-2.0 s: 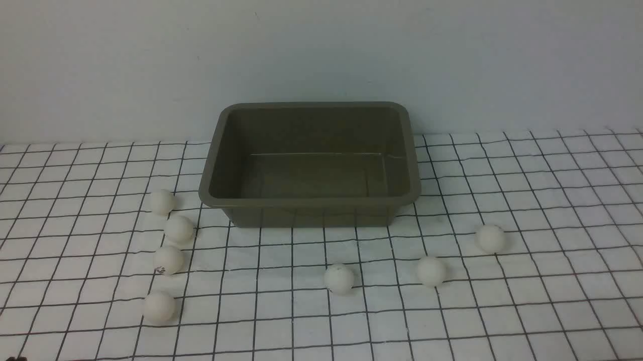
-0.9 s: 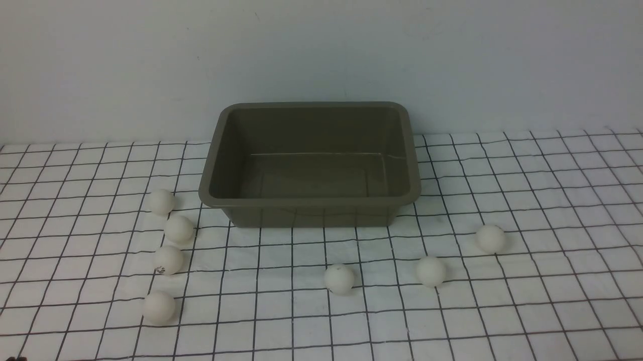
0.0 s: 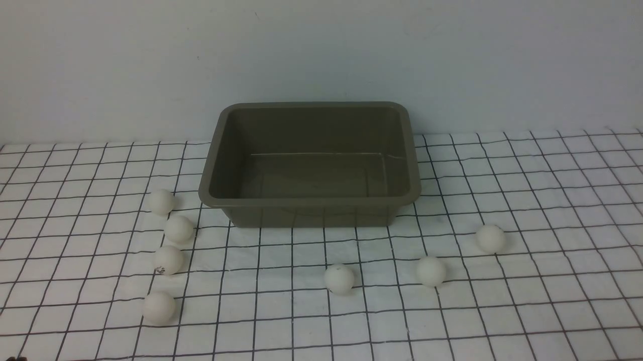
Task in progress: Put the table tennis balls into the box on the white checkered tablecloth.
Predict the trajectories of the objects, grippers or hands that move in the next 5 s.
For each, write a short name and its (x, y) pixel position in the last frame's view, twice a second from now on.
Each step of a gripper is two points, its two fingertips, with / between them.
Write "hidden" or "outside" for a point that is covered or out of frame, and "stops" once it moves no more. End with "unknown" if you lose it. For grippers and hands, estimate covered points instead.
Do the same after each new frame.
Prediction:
white table tennis ball: (490, 239) (490, 239) (490, 239) (490, 239) (490, 239) (490, 239) (490, 239) (490, 239) (490, 239) (492, 231) (475, 185)
robot's left gripper: outside (78, 348)/(78, 348) (56, 324)/(56, 324) (41, 301)/(41, 301) (112, 260)/(112, 260) (70, 286)/(70, 286) (68, 287)/(68, 287) stops
robot's right gripper: outside outside outside (635, 284)/(635, 284) (625, 233)/(626, 233) (565, 222)/(565, 221) (519, 197)/(520, 197) (472, 205)/(494, 195) (472, 231)/(507, 223) (472, 242)/(496, 236) (465, 170)/(490, 163)

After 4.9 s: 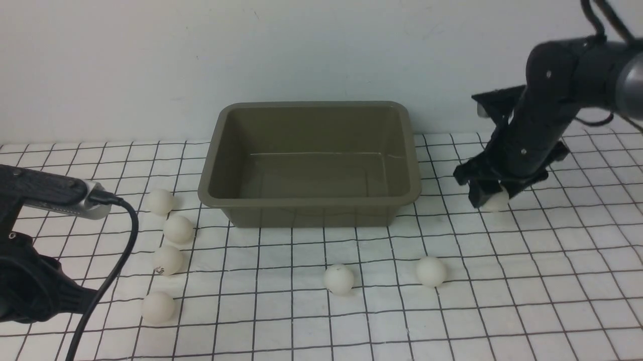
white table tennis ball: (494, 198) (400, 134) (368, 166) (360, 208) (336, 207) (320, 205) (321, 205) (332, 205) (338, 205) (335, 205) (332, 205)
white table tennis ball: (431, 271) (431, 271) (431, 271) (431, 271) (431, 271) (431, 271) (431, 271) (432, 273) (442, 280) hidden (371, 141)
robot's right gripper: (472, 186)/(497, 179) (388, 135)/(412, 124) (351, 167)/(374, 154) (382, 128)/(414, 109) (435, 232)/(467, 211) (420, 248)/(450, 228) (414, 263)/(443, 244) (414, 276)/(439, 260) (425, 283)/(446, 269) (444, 191)/(468, 175) (358, 141)/(380, 129)

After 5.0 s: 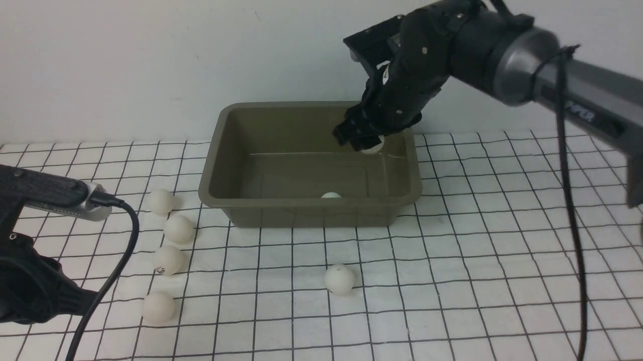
white table tennis ball: (371, 141) (354, 182) (341, 178) hidden hidden (312, 174) hidden hidden hidden hidden (318, 179)
white table tennis ball: (340, 279) (340, 279) (340, 279) (340, 279) (340, 279) (340, 279) (340, 279) (340, 279) (340, 280) (300, 228) (340, 166)
robot's left gripper: (68, 294)/(68, 294) (68, 294)/(68, 294) (68, 294)/(68, 294) (68, 298)/(68, 298) (68, 299)/(68, 299) (68, 299)/(68, 299) (68, 299)/(68, 299) (68, 299)/(68, 299) (68, 299)/(68, 299) (72, 298)/(72, 298) (92, 294)/(96, 294)
robot's right gripper: (358, 141)/(380, 129) (343, 154)/(367, 140) (342, 139)/(372, 126) (305, 242)/(334, 220) (311, 248)/(339, 224) (313, 249)/(341, 225) (320, 269)/(346, 246) (320, 282)/(345, 259) (328, 288)/(347, 269) (272, 198)/(293, 177) (329, 134)/(351, 120)

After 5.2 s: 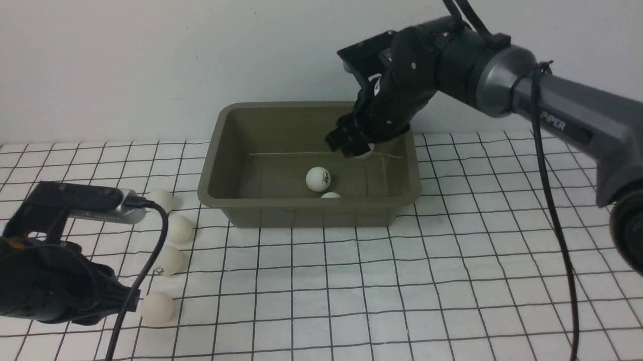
white table tennis ball: (362, 145) hidden (350, 173) stops
white table tennis ball: (159, 308) (159, 308) (159, 308) (159, 308) hidden hidden (233, 160) (265, 168) (281, 176) (295, 184) (296, 189)
robot's left gripper: (107, 297)/(116, 298) (130, 285)/(161, 291) (134, 293)/(164, 299) (138, 290)/(172, 296) (147, 305)/(178, 309) (153, 227)/(178, 231) (243, 156)/(263, 165) (261, 153)/(283, 164) (155, 104)/(187, 120) (147, 246)/(177, 257) (161, 246)/(190, 257)
robot's right gripper: (342, 146)/(364, 135) (338, 140)/(359, 131) (333, 145)/(358, 135) (328, 130)/(353, 120) (328, 130)/(353, 120) (365, 45)/(371, 42) outside (544, 43)/(544, 43) (541, 46)/(541, 46) (531, 49)/(531, 49) (531, 49)/(531, 49)

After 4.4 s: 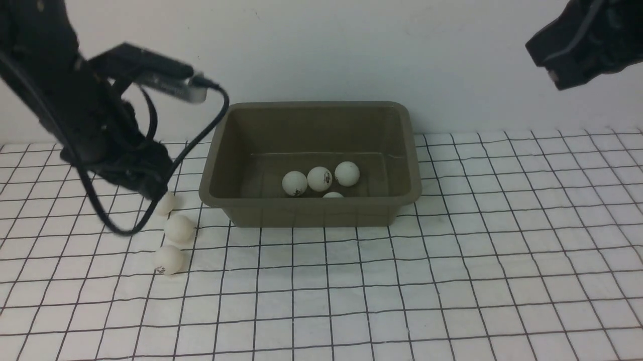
white table tennis ball: (294, 183) (296, 189) (298, 194) (300, 194) (301, 194) (301, 194) (301, 194) (303, 194) (306, 195) stops
white table tennis ball: (169, 261) (169, 261) (169, 261) hidden hidden (254, 156) (268, 174) (279, 187) (281, 189) stops
robot's left gripper: (143, 240)/(174, 252) (161, 246)/(189, 256) (166, 263)/(190, 271) (150, 256)/(174, 265) (209, 128)/(232, 136) (247, 149)/(272, 159) (148, 67)/(172, 77) (141, 220)/(163, 224) (159, 217)/(187, 222) (160, 220)/(190, 226) (169, 226)/(198, 231)
robot's right gripper: (532, 48)/(532, 48) (531, 49)/(531, 49) (531, 49)/(531, 49) (530, 48)/(530, 48) (516, 58)/(516, 58) (517, 60)/(517, 60) (517, 61)/(517, 61) (510, 63)/(510, 63) stops

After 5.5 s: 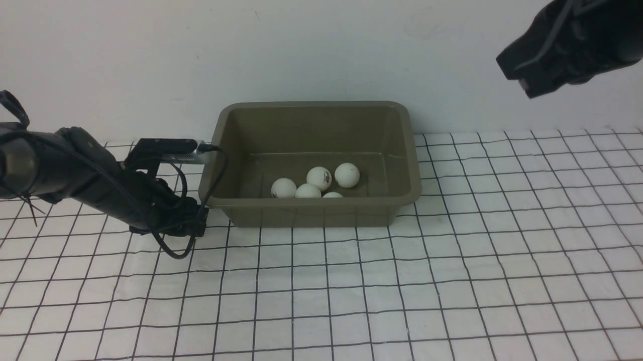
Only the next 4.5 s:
white table tennis ball: hidden hidden hidden (265, 166) (253, 157) (253, 153) stops
robot's left gripper: (180, 229)/(201, 231) (129, 183)/(156, 188) (236, 131)/(257, 140) (259, 146)/(283, 155) (128, 66)/(157, 71) (126, 184)/(153, 184) (137, 184)/(163, 188) (144, 191)/(169, 195) (156, 207)/(177, 210) (178, 109)/(201, 116)
robot's right gripper: (507, 62)/(507, 62) (507, 61)/(507, 61) (506, 60)/(506, 60) (505, 71)/(505, 71) (502, 68)/(502, 68) (500, 68)/(500, 68) (498, 68)/(498, 68) stops

